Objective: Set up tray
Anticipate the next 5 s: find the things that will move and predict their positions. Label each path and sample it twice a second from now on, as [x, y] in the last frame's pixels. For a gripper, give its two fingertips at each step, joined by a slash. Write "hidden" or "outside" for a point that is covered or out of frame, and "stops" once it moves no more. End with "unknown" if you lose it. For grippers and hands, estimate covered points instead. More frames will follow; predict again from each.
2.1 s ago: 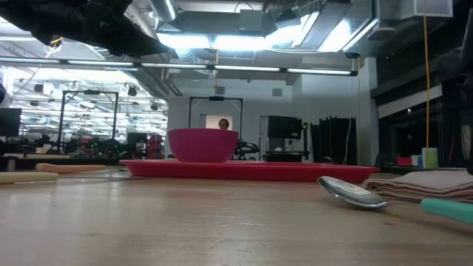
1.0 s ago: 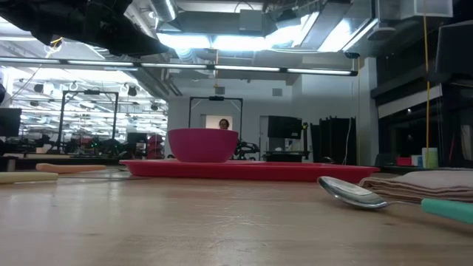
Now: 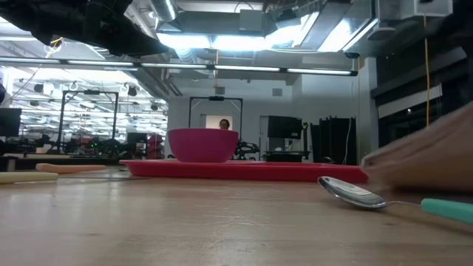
beige cloth napkin: [432, 157] [408, 124] [394, 115] [374, 101] [344, 88] [304, 84] [297, 108] [283, 113] [285, 138] [292, 148] [295, 153]
robot's right gripper: outside [419, 67]/[417, 68] [382, 45]/[381, 46] [365, 35]/[364, 35] [336, 16]/[336, 16] [309, 34]/[309, 34] [299, 63]/[298, 62] [285, 76]/[284, 75] [286, 116]/[285, 115] [287, 127]/[286, 127] [294, 129]/[292, 129]

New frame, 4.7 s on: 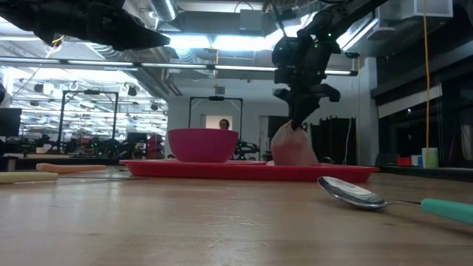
beige cloth napkin: [293, 149] [295, 155] [298, 159] [300, 162] [305, 163] stops
robot's left gripper: [170, 41]/[170, 41] [170, 41]/[170, 41] [170, 41]/[170, 41] [170, 41]/[170, 41] [170, 41]/[170, 41] [170, 41]/[170, 41] [170, 41]/[170, 41] [169, 42]/[169, 42] [169, 44]/[169, 44] [167, 52]/[166, 52] [166, 54]/[166, 54]
robot's right gripper: [292, 129]/[291, 128] [303, 140]/[302, 140] [322, 167]/[320, 167] [325, 168]/[323, 168] [332, 169]/[329, 169] [336, 169]/[325, 168] [335, 160]/[325, 160] [325, 138]/[319, 138] [312, 113]/[311, 113] [307, 106]/[307, 106] [300, 105]/[300, 105]

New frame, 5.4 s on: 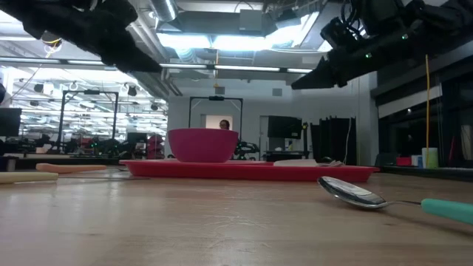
robot's left gripper: [161, 70]/[161, 70] [142, 84]/[142, 84] [130, 108]/[130, 108] [123, 114]/[123, 114] [122, 118]/[122, 118] [131, 121]/[134, 121] [125, 132]/[130, 132] [111, 150]/[116, 151] [97, 156]/[101, 159] [94, 170]/[99, 172] [94, 171]/[96, 171]
robot's right gripper: [291, 86]/[291, 86] [291, 86]/[291, 86] [291, 86]/[291, 86] [291, 86]/[291, 86] [291, 86]/[291, 86] [291, 86]/[291, 86] [291, 86]/[291, 86] [293, 92]/[294, 92] [296, 99]/[297, 99] stops

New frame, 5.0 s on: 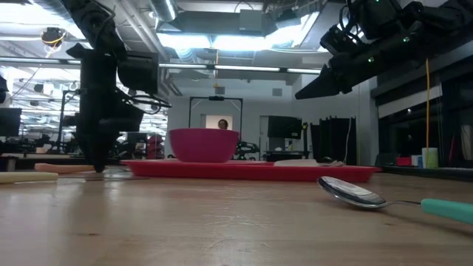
beige cloth napkin: [308, 163] [297, 163] [292, 163] stops
fork with orange handle: [89, 169] [77, 159] [74, 147] [101, 129] [141, 99] [183, 69] [214, 51] [224, 45] [226, 44] [229, 43] [236, 45]
red tray: [251, 171] [234, 170] [227, 170] stops
pink bowl: [204, 145] [190, 144] [184, 144] stops
robot's left gripper: [94, 171]/[96, 171] [81, 161]/[82, 162] [79, 147]/[80, 148] [108, 130]/[109, 130] [147, 98]/[149, 98] [184, 61]/[185, 61] [221, 38]/[222, 37] [226, 42]/[227, 42] [228, 40]/[229, 40] [230, 35]/[231, 35] [239, 39]/[240, 38]
robot's right gripper: [295, 96]/[295, 96] [295, 96]/[295, 97] [295, 96]/[295, 97] [295, 96]/[295, 96] [295, 95]/[295, 95] [285, 66]/[286, 67] [270, 56]/[271, 57] [243, 53]/[244, 53] [232, 48]/[237, 50] stops

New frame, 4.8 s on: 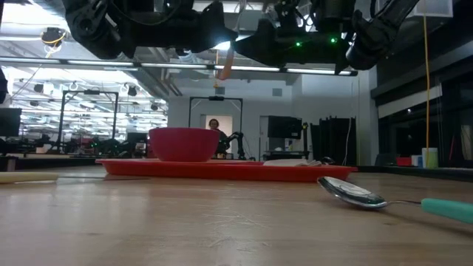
fork with orange handle: [232, 43] [242, 47] [242, 46] [244, 45] [246, 45] [255, 46] [272, 49] [275, 80] [279, 111] [284, 134] [286, 150]
robot's left gripper: [233, 36]/[234, 36] [241, 41]/[243, 41] [241, 40]/[243, 40] [242, 42]/[244, 41] [236, 31]/[239, 31] [214, 51]/[215, 51] [191, 54]/[191, 54] [190, 59]/[190, 59] stops
robot's right gripper: [230, 46]/[237, 50] [233, 54]/[242, 58] [235, 55]/[241, 57] [237, 54]/[239, 55] [236, 55]/[238, 57] [247, 54]/[248, 55] [267, 62]/[268, 64] [269, 84]/[270, 88] [275, 114]/[277, 117] [279, 134]/[282, 137] [283, 156]/[286, 159]

